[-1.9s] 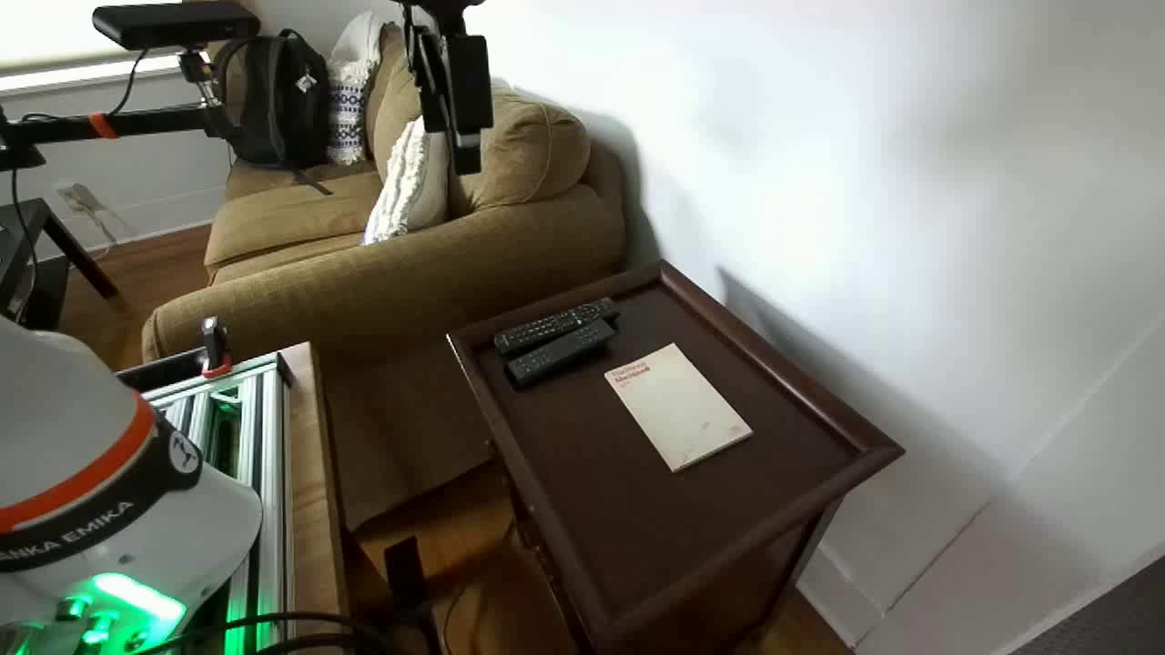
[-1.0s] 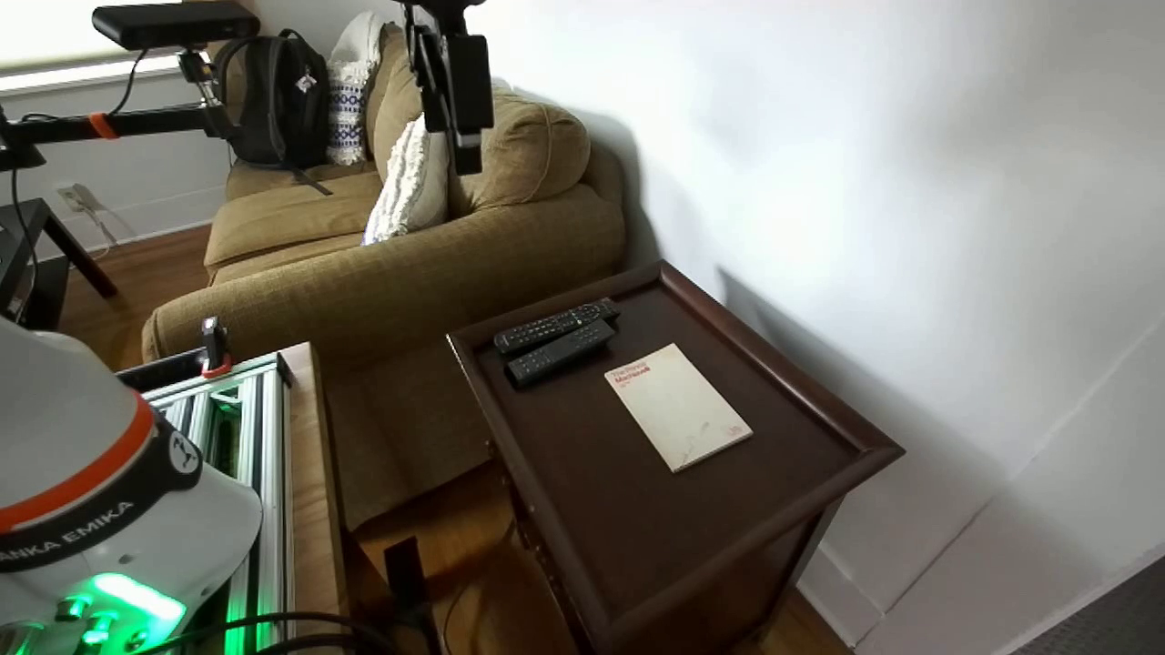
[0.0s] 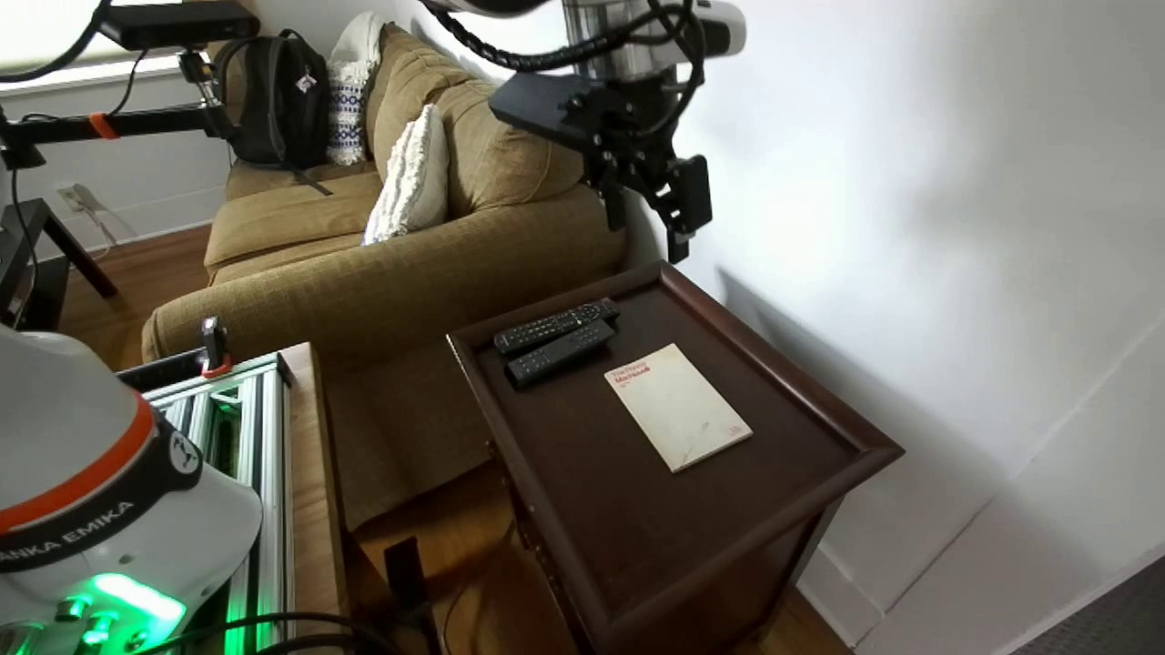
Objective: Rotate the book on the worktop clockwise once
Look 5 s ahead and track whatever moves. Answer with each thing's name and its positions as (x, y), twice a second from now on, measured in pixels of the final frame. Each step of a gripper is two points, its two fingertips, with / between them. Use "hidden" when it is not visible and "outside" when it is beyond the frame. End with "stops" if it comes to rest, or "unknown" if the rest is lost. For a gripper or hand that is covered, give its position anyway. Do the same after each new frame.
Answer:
gripper: (679, 259)/(622, 231) (701, 320)/(648, 283) (694, 327)/(644, 287) (665, 365)/(622, 325) (680, 359)/(647, 339) (670, 374)/(667, 372) (657, 398)/(656, 397) (663, 396)/(662, 396) (668, 402)/(667, 402) (672, 404)/(671, 403) (678, 411)/(677, 410)

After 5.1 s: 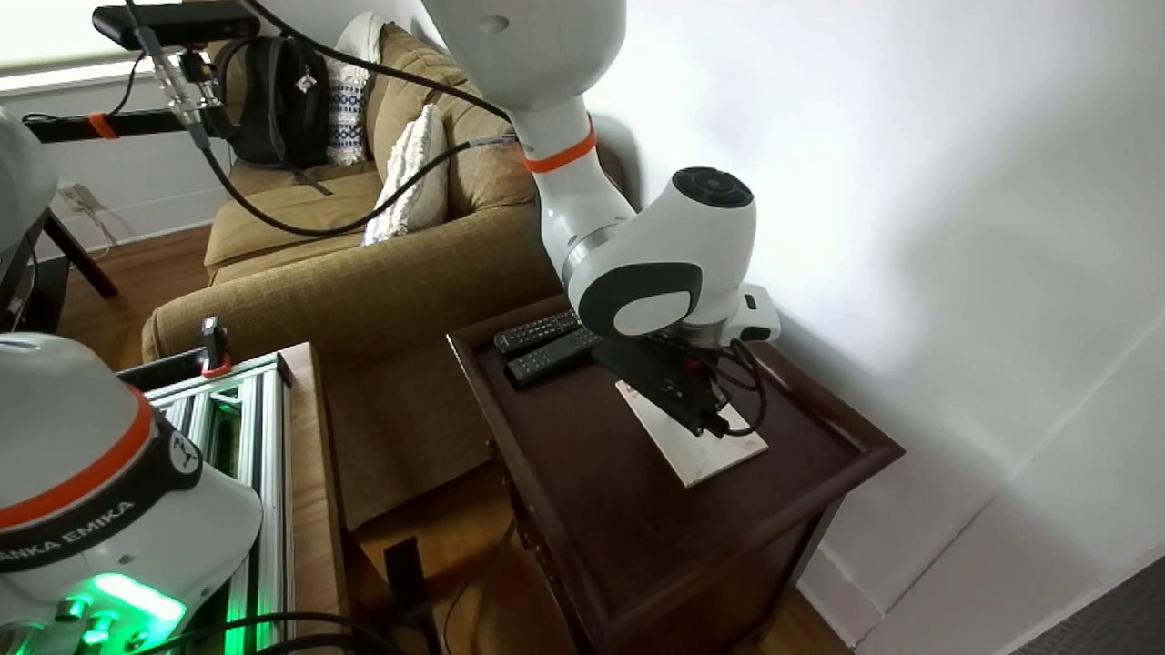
white book with red title: (688, 417) (683, 425) (671, 427) (661, 422) (658, 406) (665, 409) (672, 420) stops
gripper: (678, 412)/(678, 412) (676, 423)/(676, 423) (660, 427)/(660, 427) (653, 417)/(653, 416) (652, 396)/(653, 396) (664, 396)/(665, 395) (670, 407)/(670, 407) (672, 409)/(672, 408) (684, 328)/(684, 328) (651, 345)/(651, 344) (648, 383)/(647, 383)

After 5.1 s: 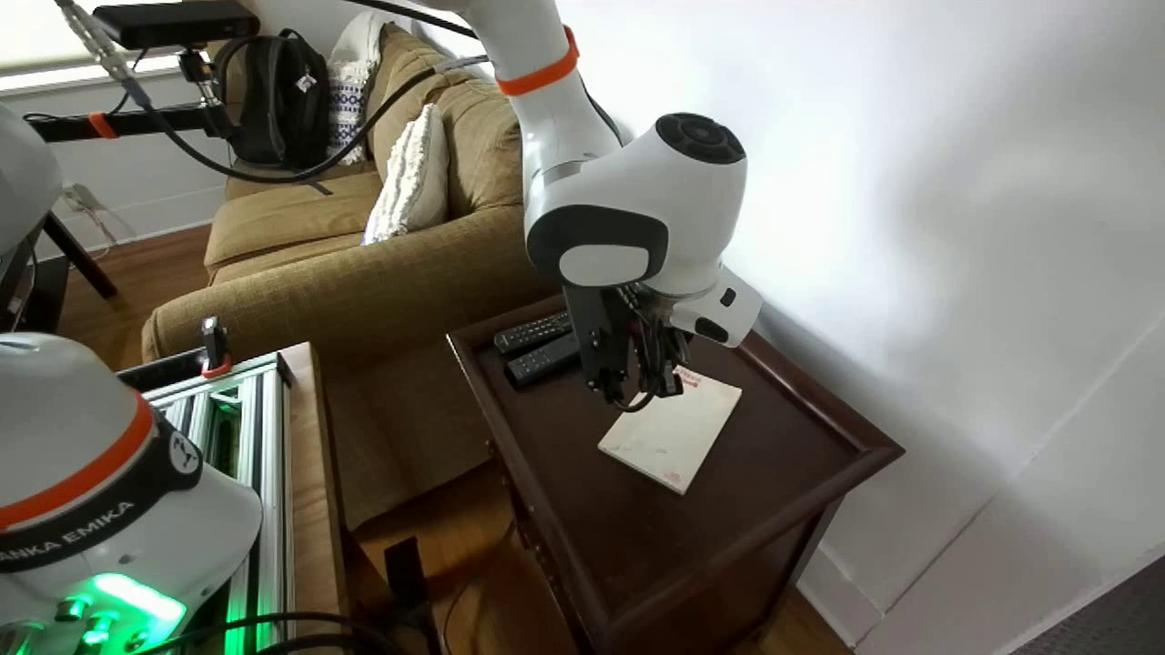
gripper: (648, 388)/(647, 388) (665, 402)/(665, 402) (684, 417)/(683, 416) (677, 428)/(676, 427) (678, 430)/(678, 430) (673, 428)/(672, 427) (664, 411)/(664, 411) (666, 409)/(666, 409) (672, 416)/(671, 415) (679, 425)/(679, 424) (679, 426)/(679, 425)

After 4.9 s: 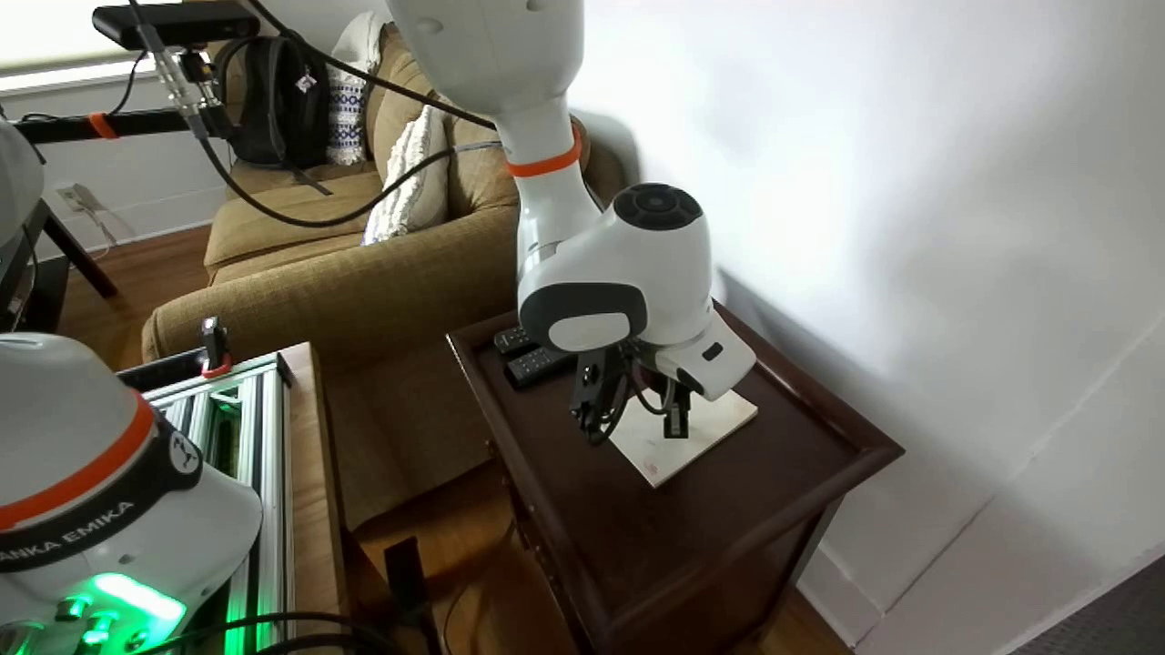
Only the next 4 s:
gripper: (679, 425)/(679, 425) (677, 425)/(677, 425) (670, 414)/(670, 413) (677, 396)/(676, 395) (680, 389)/(664, 362) (700, 364)/(657, 327) (704, 338)/(656, 306) (703, 320)/(655, 287) (703, 311)/(656, 277)

